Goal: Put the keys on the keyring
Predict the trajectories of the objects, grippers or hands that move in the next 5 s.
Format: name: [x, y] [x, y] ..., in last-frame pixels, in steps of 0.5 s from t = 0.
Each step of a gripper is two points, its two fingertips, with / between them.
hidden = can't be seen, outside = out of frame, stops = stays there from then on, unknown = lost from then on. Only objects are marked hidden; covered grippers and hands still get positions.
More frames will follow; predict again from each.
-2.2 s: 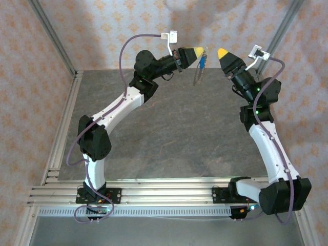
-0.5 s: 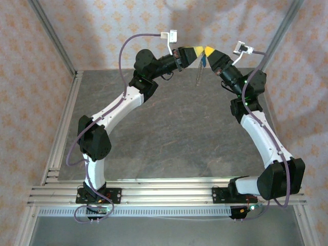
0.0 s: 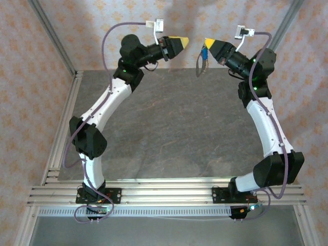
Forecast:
metal keyring holder plate: [202, 63] [195, 70] [190, 73] [189, 73] [190, 74] [190, 75] [189, 76] [191, 76] [200, 75] [191, 72] [206, 69]
keys with blue tag: [204, 53] [198, 62] [195, 66] [194, 67] [193, 68] [192, 68] [192, 68] [195, 69] [202, 67] [196, 65] [200, 66]
robot's left gripper: [185, 38]/[187, 39] [189, 43]/[191, 46] [189, 53]/[190, 55] [192, 55]/[193, 57] [194, 56]/[195, 57] [194, 54]/[195, 55] [194, 57]/[194, 58] [195, 57]/[195, 57] [200, 55]/[200, 55] [200, 52]/[200, 52] [200, 52]/[200, 52]
robot's right gripper: [206, 41]/[206, 41] [197, 52]/[197, 52] [196, 56]/[196, 56] [196, 56]/[196, 56] [196, 57]/[196, 57] [196, 57]/[196, 57] [196, 57]/[196, 57] [197, 57]/[197, 57] [207, 57]/[208, 57] [201, 59]/[201, 59] [210, 68]/[211, 68]

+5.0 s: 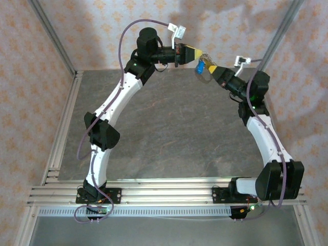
metal keyring holder plate: [206, 69] [207, 70] [204, 72] [202, 74] [200, 74] [200, 76] [201, 76] [201, 76] [203, 79] stops
keys with blue tag: [200, 66] [203, 66] [203, 66] [205, 67] [204, 69] [205, 72] [205, 72] [205, 71] [209, 73] [208, 71] [210, 72]
robot's left gripper: [200, 52]/[200, 52] [201, 51]/[201, 51] [204, 51]/[204, 51] [205, 52]/[205, 52] [205, 52]/[205, 52] [207, 54]/[207, 54] [207, 54]/[207, 54] [206, 56]/[206, 56] [207, 59]/[207, 59] stops
robot's right gripper: [210, 68]/[210, 68] [216, 59]/[216, 60] [209, 59]/[209, 60] [208, 59]/[208, 60] [206, 61]/[206, 61] [211, 65]/[211, 65] [210, 64]/[210, 64] [209, 63]/[209, 63] [215, 66]/[215, 66] [212, 62]/[212, 62] [216, 64]/[216, 64]

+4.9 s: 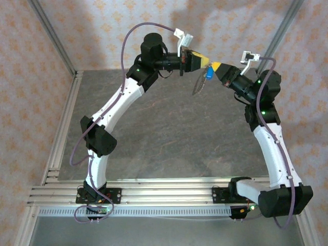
metal keyring holder plate: [201, 80] [203, 80] [203, 74] [199, 85] [195, 93] [190, 95] [185, 97] [179, 113] [181, 120] stops
keys with blue tag: [210, 72] [212, 71] [209, 68] [206, 77] [201, 86] [193, 94] [186, 102] [188, 121] [189, 134] [187, 138] [187, 138]
robot's left gripper: [207, 59]/[207, 59] [207, 59]/[207, 59] [205, 57]/[205, 57] [194, 54]/[197, 56] [175, 51]/[179, 54] [173, 54]/[177, 56] [171, 54]/[175, 56] [171, 56]/[175, 58] [172, 57]/[176, 59] [173, 62]/[179, 65] [139, 69]/[152, 71]
robot's right gripper: [214, 64]/[214, 64] [215, 63]/[215, 63] [211, 60]/[211, 60] [207, 68]/[207, 68] [205, 83]/[205, 83] [192, 85]/[192, 85] [187, 96]/[187, 96] [190, 117]/[190, 117] [190, 128]/[190, 128] [191, 119]/[199, 125] [214, 95]/[228, 104]

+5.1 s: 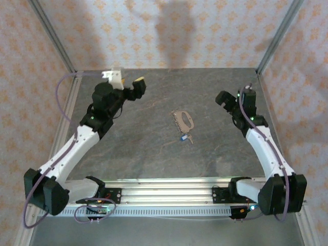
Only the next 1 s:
robot's left gripper: [124, 77]/[142, 78] [89, 118]/[107, 113] [96, 120]/[114, 117]
robot's right gripper: [221, 96]/[236, 106] [237, 108]/[253, 119] [226, 117]/[243, 124]

